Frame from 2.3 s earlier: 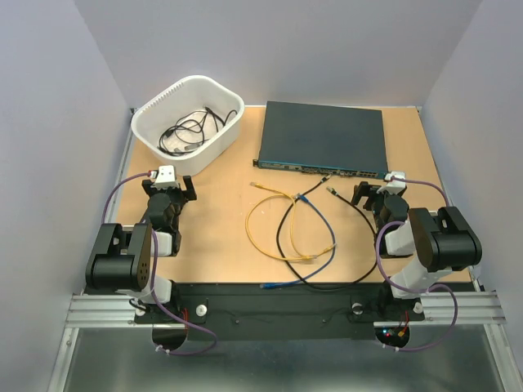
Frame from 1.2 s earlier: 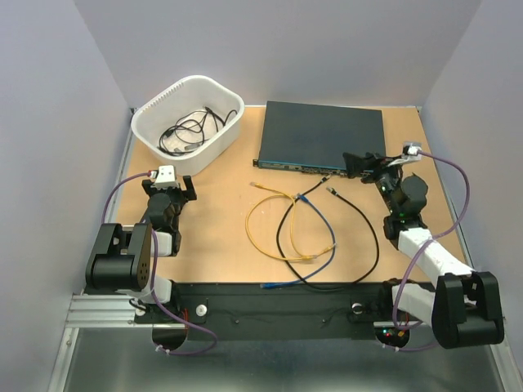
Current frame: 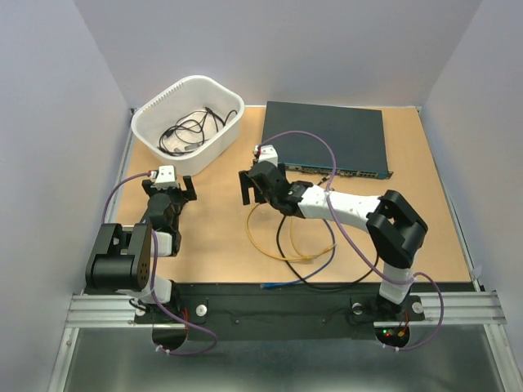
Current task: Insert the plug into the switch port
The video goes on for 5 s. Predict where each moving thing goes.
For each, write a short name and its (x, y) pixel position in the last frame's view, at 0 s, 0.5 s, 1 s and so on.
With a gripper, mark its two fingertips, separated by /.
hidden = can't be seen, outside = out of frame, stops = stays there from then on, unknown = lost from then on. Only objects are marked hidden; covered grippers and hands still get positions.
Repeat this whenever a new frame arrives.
yellow ethernet cable: (293, 222) (293, 222) (293, 223) (293, 224) (293, 225) (289, 213) (287, 230) (286, 244) (286, 247) stops
robot's left gripper: (162, 179)/(187, 177) (161, 180)/(187, 177) (161, 180)/(187, 177) (154, 164)/(181, 160) (162, 155)/(187, 155) (235, 152)/(252, 166) (247, 174)/(262, 189) (251, 180)/(263, 191) (254, 182)/(263, 191) (261, 190)/(262, 192) (255, 187)/(256, 188)
robot's right gripper: (247, 191)/(272, 186) (264, 179)/(279, 175) (258, 186)/(272, 181) (261, 185)/(262, 185) (267, 184)/(267, 184) (275, 168)/(275, 168) (266, 195)/(267, 194) (261, 196)/(262, 195) (261, 199)/(261, 198) (259, 201)/(259, 201) (261, 189)/(268, 180)

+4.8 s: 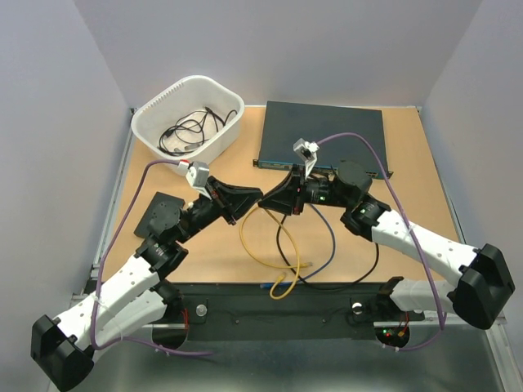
small black network switch: (159, 217) (159, 217) (159, 217) (159, 217) (159, 217) (159, 217) (159, 217) (159, 217) (163, 215) (195, 199) (201, 197)
yellow ethernet cable: (286, 248) (285, 253) (288, 253) (288, 252) (289, 251) (290, 256) (290, 266) (288, 272) (286, 274) (285, 274) (283, 269)
robot's left gripper: (260, 190)/(261, 191) (251, 189)/(252, 189) (250, 190)/(251, 190) (251, 190)/(251, 190) (250, 190)/(251, 190) (249, 189)/(250, 189) (181, 190)/(201, 176) (115, 228)/(122, 202) (132, 232)/(137, 208) (178, 206)/(186, 186) (177, 201)/(191, 184)
robot's right gripper: (258, 200)/(259, 197) (267, 184)/(276, 176) (251, 201)/(259, 194) (249, 202)/(253, 198) (249, 201)/(254, 197) (250, 200)/(250, 200) (256, 218)/(257, 218) (248, 231)/(249, 230) (243, 235)/(244, 234) (249, 234)/(250, 233) (250, 229)/(251, 228)

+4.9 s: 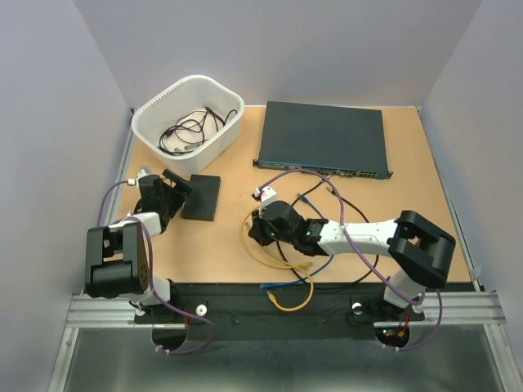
small black network switch: (201, 197) (201, 197) (222, 201) (238, 210) (256, 221) (262, 223) (263, 222) (259, 220) (253, 219) stops
yellow ethernet cable: (285, 273) (274, 256) (267, 254) (275, 260) (285, 272) (294, 288) (299, 293) (296, 283) (293, 283) (292, 285) (289, 290)
yellow ethernet cable: (267, 237) (267, 237) (268, 237) (275, 239) (302, 257) (308, 255) (310, 252) (314, 244) stops
black ethernet cable: (328, 237) (328, 237) (328, 237) (328, 237) (332, 240) (336, 242) stops
robot's left gripper: (179, 201)/(192, 184) (187, 191)/(203, 180) (212, 190)/(230, 185) (229, 195)/(246, 192) (248, 204)/(264, 201) (232, 198)/(248, 192) (224, 197)/(240, 191) (234, 202)/(251, 198) (233, 200)/(249, 197) (222, 199)/(242, 194) (221, 198)/(239, 193)
robot's right gripper: (251, 232)/(252, 231) (238, 216)/(239, 215) (250, 225)/(251, 225) (257, 230)/(258, 229) (259, 220)/(260, 219) (267, 252)/(268, 252) (280, 251)/(281, 251) (272, 241)/(273, 240) (264, 243)/(265, 243) (262, 249)/(263, 249) (256, 253)/(257, 252)

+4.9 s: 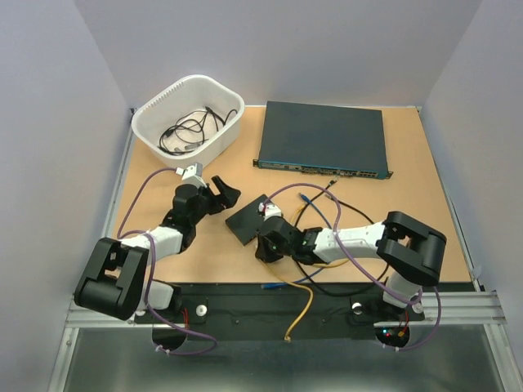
small black network switch: (253, 219) (254, 219) (254, 219) (254, 219) (254, 219) (255, 217) (254, 216) (251, 217) (244, 214) (235, 214) (235, 214)
yellow ethernet cable: (289, 290) (287, 288) (285, 287) (283, 286) (283, 285) (287, 281) (292, 275) (294, 271) (293, 269) (293, 254) (293, 254)
robot's left gripper: (220, 196)/(238, 191) (225, 205)/(241, 200) (232, 205)/(248, 201) (239, 205)/(255, 202) (240, 204)/(256, 200) (238, 209)/(253, 205) (238, 213)/(253, 210) (234, 213)/(250, 210) (228, 213)/(246, 209) (220, 210)/(237, 205) (222, 197)/(240, 192)
robot's right gripper: (258, 254)/(259, 253) (256, 251)/(257, 250) (257, 248)/(258, 247) (255, 246)/(256, 245) (254, 243)/(256, 242) (261, 240)/(262, 239) (262, 239)/(263, 238) (259, 240)/(260, 238) (255, 238)/(256, 236) (236, 221)/(244, 214) (250, 205)/(263, 199)

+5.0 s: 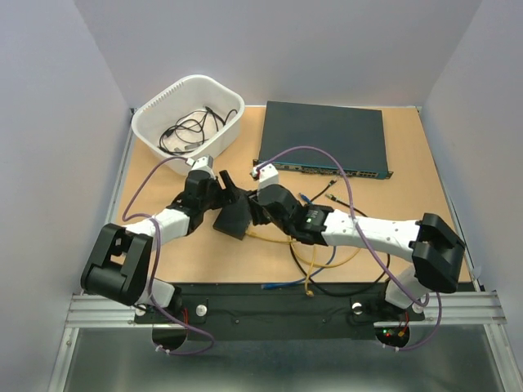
yellow ethernet cable: (317, 243) (322, 243) (323, 241) (328, 236) (331, 220) (329, 215) (324, 218) (321, 219) (313, 223) (308, 223) (303, 222)
robot's left gripper: (222, 197)/(240, 192) (232, 197)/(248, 193) (236, 194)/(252, 191) (236, 194)/(252, 191) (236, 194)/(252, 191) (242, 187)/(259, 187) (263, 200)/(277, 204) (273, 208)/(287, 209) (269, 198)/(281, 200) (267, 204)/(277, 210) (271, 206)/(278, 211)
robot's right gripper: (250, 205)/(264, 199) (291, 200)/(303, 200) (293, 209)/(304, 208) (294, 208)/(300, 208) (300, 206)/(300, 206) (302, 207)/(302, 207) (291, 212)/(291, 212) (290, 214)/(290, 214) (286, 223)/(286, 223) (280, 228)/(280, 228) (278, 227)/(278, 227)

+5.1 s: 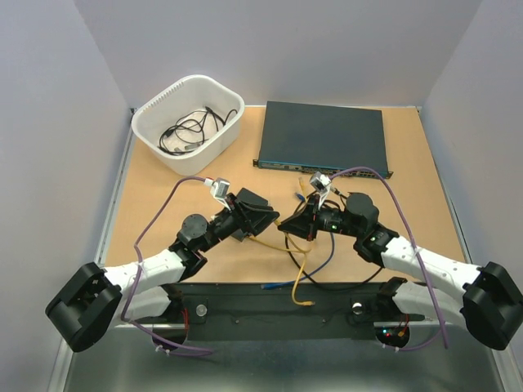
robot's left gripper: (272, 207)/(278, 212) (276, 210)/(276, 210) (272, 207)/(272, 207) (270, 213)/(270, 213) (270, 213)/(270, 213) (270, 213)/(270, 213) (269, 212)/(270, 212) (265, 213)/(271, 212) (231, 196)/(239, 192) (215, 192)/(230, 187) (213, 191)/(231, 186)
robot's right gripper: (277, 227)/(277, 227) (276, 225)/(276, 225) (279, 213)/(286, 208) (275, 219)/(282, 214) (271, 223)/(277, 218) (270, 226)/(275, 223) (271, 225)/(273, 224) (270, 224)/(272, 223) (276, 223)/(278, 222) (278, 222)/(280, 221) (276, 229)/(278, 227)

